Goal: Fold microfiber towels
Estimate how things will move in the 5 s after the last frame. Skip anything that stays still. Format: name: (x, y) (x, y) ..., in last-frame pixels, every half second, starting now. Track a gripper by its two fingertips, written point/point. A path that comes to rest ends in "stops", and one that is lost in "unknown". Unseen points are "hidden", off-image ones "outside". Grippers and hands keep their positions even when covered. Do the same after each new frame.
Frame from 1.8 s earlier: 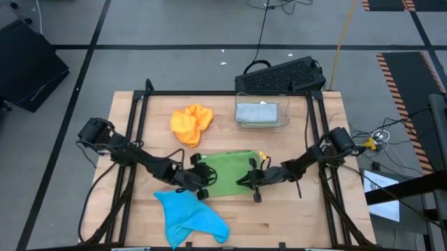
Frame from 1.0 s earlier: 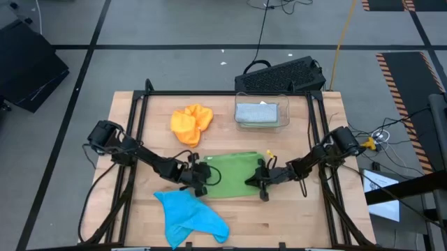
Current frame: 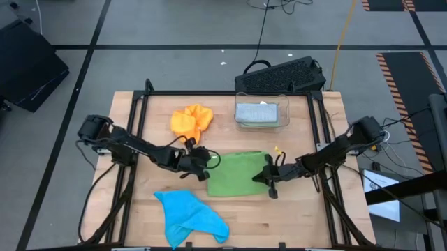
green microfiber towel: (237, 174) (237, 170) (236, 165) (235, 164) (234, 164) (234, 164) (234, 164) (234, 164) (233, 164) (233, 165) (233, 168)
robot's left gripper: (209, 154)/(211, 158) (213, 177)/(213, 181) (209, 151)/(210, 155) (212, 151)/(213, 155) (230, 179)/(230, 188) (246, 191)/(245, 202) (250, 193)/(249, 203) (251, 191)/(249, 201) (251, 194)/(250, 203) (248, 192)/(248, 195) (243, 201)/(243, 202)
robot's right gripper: (252, 180)/(252, 179) (259, 178)/(259, 177) (256, 186)/(256, 185) (252, 183)/(252, 182) (268, 170)/(268, 170) (270, 166)/(270, 165) (272, 166)/(272, 165) (270, 166)/(270, 165) (269, 166)/(270, 165) (270, 167)/(270, 167) (268, 178)/(268, 176)

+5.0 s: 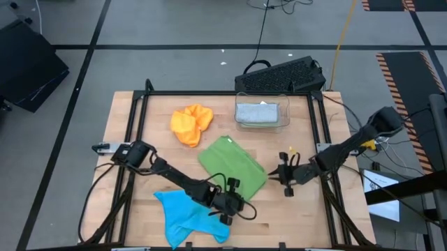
green microfiber towel: (233, 168) (230, 168) (228, 168) (228, 168) (228, 167) (232, 171) (235, 183) (235, 180) (235, 175) (235, 171) (235, 168)
robot's left gripper: (243, 201)/(243, 202) (235, 199)/(235, 199) (232, 199)/(232, 199) (230, 196)/(230, 197) (231, 194)/(231, 194) (228, 192)/(228, 193) (226, 203)/(226, 203) (225, 179)/(225, 179) (223, 161)/(223, 162) (222, 156)/(222, 157) (223, 154)/(224, 155)
robot's right gripper: (268, 178)/(268, 176) (263, 194)/(260, 184) (259, 192)/(256, 182) (258, 190)/(255, 183) (258, 188)/(255, 183) (256, 189)/(256, 188) (253, 207)/(253, 207) (246, 187)/(246, 186) (249, 172)/(249, 171) (249, 165)/(249, 165) (250, 159)/(251, 157)

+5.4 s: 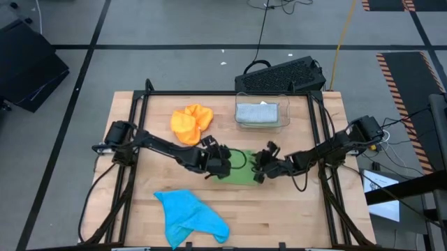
green microfiber towel: (235, 167) (235, 166) (236, 166) (236, 165) (235, 164) (235, 164) (234, 166) (232, 170) (231, 158) (233, 156) (233, 155)
robot's left gripper: (223, 149)/(226, 156) (219, 158)/(220, 161) (220, 157)/(221, 160) (218, 177)/(218, 186) (218, 172)/(218, 181) (217, 171)/(217, 176) (217, 175)/(217, 176) (218, 183)/(218, 183) (215, 164)/(215, 165) (215, 151)/(215, 154) (220, 145)/(222, 152)
robot's right gripper: (249, 160)/(251, 155) (248, 159)/(249, 157) (249, 153)/(249, 153) (254, 185)/(254, 178) (253, 187)/(252, 178) (253, 185)/(252, 176) (251, 179)/(251, 175) (250, 183)/(250, 182) (249, 164)/(249, 164) (248, 152)/(248, 151) (249, 148)/(250, 145)

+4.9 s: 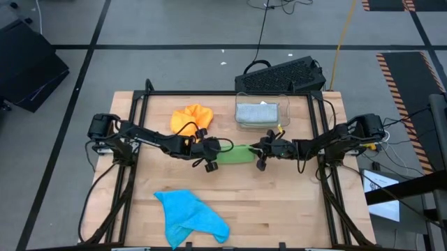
green microfiber towel: (233, 155) (233, 155) (233, 154) (233, 154) (232, 153) (231, 152) (232, 149) (235, 144) (245, 121) (254, 104) (255, 102)
robot's left gripper: (217, 145)/(219, 152) (226, 151)/(227, 158) (223, 150)/(224, 156) (224, 158)/(224, 165) (217, 156)/(217, 165) (215, 153)/(215, 163) (216, 153)/(216, 156) (219, 147)/(219, 147) (231, 125)/(231, 125) (240, 103)/(240, 103) (242, 103)/(242, 103)
robot's right gripper: (249, 149)/(250, 146) (247, 147)/(249, 143) (247, 159)/(248, 154) (248, 166)/(247, 157) (245, 160)/(246, 150) (246, 157)/(247, 151) (247, 154)/(247, 154) (246, 149)/(246, 148) (257, 125)/(258, 125) (267, 104)/(267, 103) (268, 101)/(269, 100)

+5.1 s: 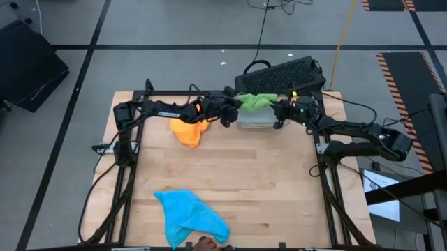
green microfiber towel: (256, 102) (256, 106) (256, 107) (255, 109) (254, 111) stops
robot's left gripper: (243, 104)/(242, 105) (240, 107)/(239, 110) (239, 105)/(239, 113) (237, 109)/(236, 117) (237, 109)/(236, 117) (232, 97)/(235, 104) (218, 107)/(220, 111) (216, 112)/(218, 116) (216, 112)/(218, 116) (216, 113)/(218, 117) (208, 120)/(210, 124)
robot's right gripper: (268, 102)/(269, 101) (268, 109)/(268, 106) (267, 111)/(269, 106) (268, 113)/(270, 108) (269, 114)/(271, 108) (254, 110)/(255, 107) (240, 111)/(240, 111) (240, 117)/(240, 117) (241, 110)/(241, 110) (237, 113)/(237, 113) (242, 106)/(242, 106)

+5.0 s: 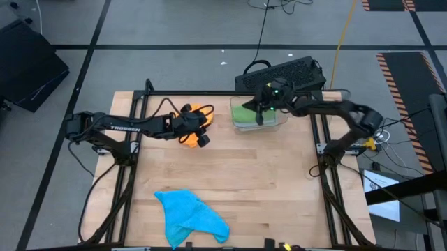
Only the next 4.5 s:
orange microfiber towel: (191, 124) (192, 125) (193, 128) (209, 154) (212, 158) (215, 162) (216, 165) (221, 166) (225, 165) (227, 164)
robot's left gripper: (208, 120)/(210, 124) (193, 128)/(199, 137) (195, 145)/(195, 145) (212, 172)/(212, 173) (212, 175)/(212, 176) (213, 175)/(213, 175) (212, 177)/(212, 177) (210, 185)/(208, 198) (222, 162)/(223, 172) (229, 165)/(229, 172)
robot's right gripper: (242, 106)/(242, 106) (257, 127)/(257, 127) (253, 148)/(253, 148) (242, 167)/(242, 166) (228, 179)/(228, 172) (223, 177)/(223, 170) (225, 173)/(225, 173) (240, 160)/(240, 160) (245, 153)/(245, 153) (245, 150)/(245, 150)

